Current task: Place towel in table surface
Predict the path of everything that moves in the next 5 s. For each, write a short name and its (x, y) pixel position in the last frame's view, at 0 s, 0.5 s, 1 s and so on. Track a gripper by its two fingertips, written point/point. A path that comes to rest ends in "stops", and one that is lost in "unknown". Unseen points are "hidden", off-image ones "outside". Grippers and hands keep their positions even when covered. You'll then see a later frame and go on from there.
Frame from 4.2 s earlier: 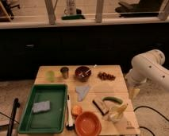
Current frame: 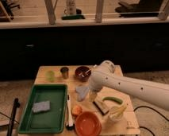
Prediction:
small grey towel: (83, 92) (83, 92) (83, 92) (83, 92) (83, 92) (82, 92) (82, 92) (82, 92) (81, 92) (81, 93) (83, 86)
robot's right gripper: (90, 101)/(90, 83) (89, 100)/(89, 83) (88, 100)/(88, 84) (88, 101)/(88, 85) (88, 101)/(88, 86) (88, 102)/(88, 86) (87, 101)/(85, 86) (86, 100)/(83, 86) (85, 96)/(83, 90) (85, 93)/(84, 92) (87, 90)/(87, 89)

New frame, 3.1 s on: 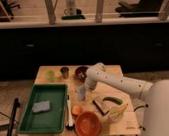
small grey towel: (82, 92) (81, 92) (81, 92) (81, 91) (84, 85) (86, 79) (87, 78) (87, 80) (87, 83) (87, 86) (87, 88)
robot's right gripper: (86, 101)/(85, 86) (85, 100)/(83, 87) (85, 95)/(84, 91) (85, 93)/(84, 93) (88, 89)/(87, 88) (92, 80)/(91, 79) (93, 75)/(93, 74) (94, 80)/(93, 79) (94, 84)/(93, 83) (93, 87)/(92, 86) (92, 90)/(91, 89)

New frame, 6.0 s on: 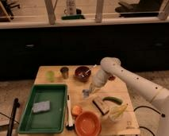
small grey towel: (86, 93) (87, 93) (86, 94) (84, 95) (82, 96) (81, 97) (81, 97) (81, 99) stops
robot's right gripper: (91, 94)/(90, 93) (92, 95)/(90, 92) (90, 94)/(89, 93) (87, 95)/(87, 94) (86, 96)/(85, 95) (86, 98)/(83, 94) (89, 102)/(79, 90) (90, 102)/(78, 90) (91, 101)/(79, 89) (93, 100)/(81, 87) (93, 99)/(82, 86)

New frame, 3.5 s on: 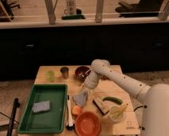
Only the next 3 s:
robot's right gripper: (90, 102)/(78, 90) (91, 101)/(79, 89) (93, 100)/(81, 87) stops

